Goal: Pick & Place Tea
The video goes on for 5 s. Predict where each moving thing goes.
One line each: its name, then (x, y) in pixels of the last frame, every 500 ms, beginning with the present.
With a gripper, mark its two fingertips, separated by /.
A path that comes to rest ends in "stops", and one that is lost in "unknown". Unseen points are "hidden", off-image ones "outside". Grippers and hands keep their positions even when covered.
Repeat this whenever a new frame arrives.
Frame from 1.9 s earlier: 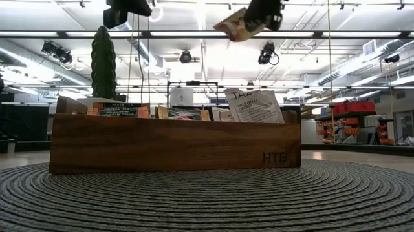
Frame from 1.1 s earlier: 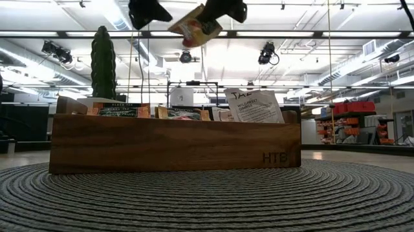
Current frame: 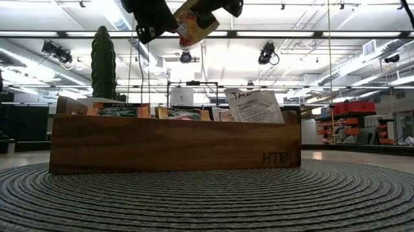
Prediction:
yellow mango tea packet: (194, 23) hidden hidden hidden hidden hidden (179, 28) (183, 84) (185, 111) (184, 117) (184, 110)
robot's left gripper: (176, 31)/(176, 29) outside outside outside outside outside outside outside stops
robot's right gripper: (198, 11)/(198, 12) outside outside outside outside outside (180, 19)/(180, 19) (186, 79)/(186, 79) (184, 99)/(184, 99) (184, 108)/(184, 108) (194, 90)/(195, 95)

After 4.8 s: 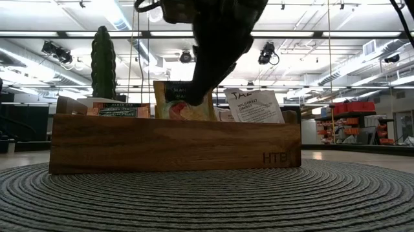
robot's left gripper: outside outside (153, 19)/(154, 14) (155, 74)/(157, 70) (176, 96)/(178, 95) (178, 110)/(185, 111) (177, 128)/(184, 130) (175, 137)/(181, 140) (176, 140)/(181, 142) (173, 148)/(176, 150) (173, 150)/(173, 150)
robot's right gripper: (189, 102)/(190, 105) (191, 37)/(194, 51) outside outside outside outside outside outside outside outside outside

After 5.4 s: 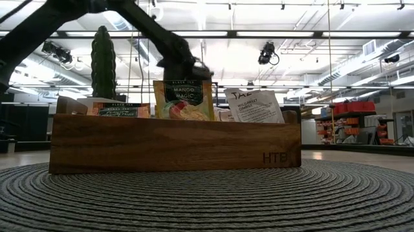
pink peach tea packet: hidden hidden hidden hidden hidden (204, 66) (211, 41) (216, 23) (215, 17) (215, 17) (230, 10)
robot's left gripper: (166, 143)/(167, 143) (189, 135)/(192, 136) (181, 148)/(186, 150) (179, 149)/(180, 149) (187, 126)/(187, 126) (202, 68)/(202, 68) (210, 38)/(210, 38) (212, 26)/(212, 26) (210, 20)/(210, 20) (210, 20)/(211, 20) outside
robot's right gripper: outside outside outside outside outside outside/(283, 2) (240, 5)/(248, 13) outside/(236, 10) (216, 7)/(225, 17) (219, 11)/(220, 11) (239, 8)/(239, 8)

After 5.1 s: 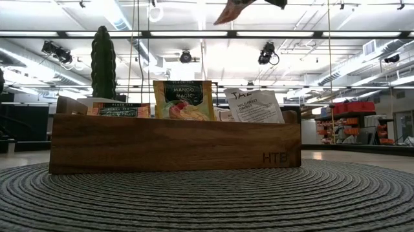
pink peach tea packet: (234, 8) (223, 0) hidden hidden hidden hidden hidden (118, 3) (115, 42) (117, 86) (117, 106)
robot's left gripper: outside outside outside outside outside outside outside outside (108, 30)/(108, 30) (116, 53)/(116, 53) (115, 91)/(115, 91)
robot's right gripper: (242, 4)/(242, 4) outside outside outside outside outside outside outside outside outside outside

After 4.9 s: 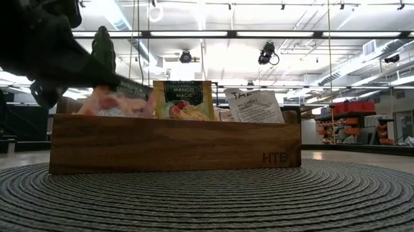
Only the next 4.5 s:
pink peach tea packet: (117, 104) (116, 115) (116, 112) stops
robot's left gripper: (117, 83)/(117, 83) (117, 92)/(117, 86) (126, 31)/(124, 11) outside outside (170, 47)/(170, 47) (149, 59)/(149, 59) (125, 51)/(125, 51) (107, 54)/(107, 54) (112, 60)/(112, 60)
robot's right gripper: outside outside outside outside outside (275, 12)/(275, 12) (306, 39)/(306, 39) (321, 46)/(321, 46) (329, 55)/(329, 55) (329, 56)/(329, 56)

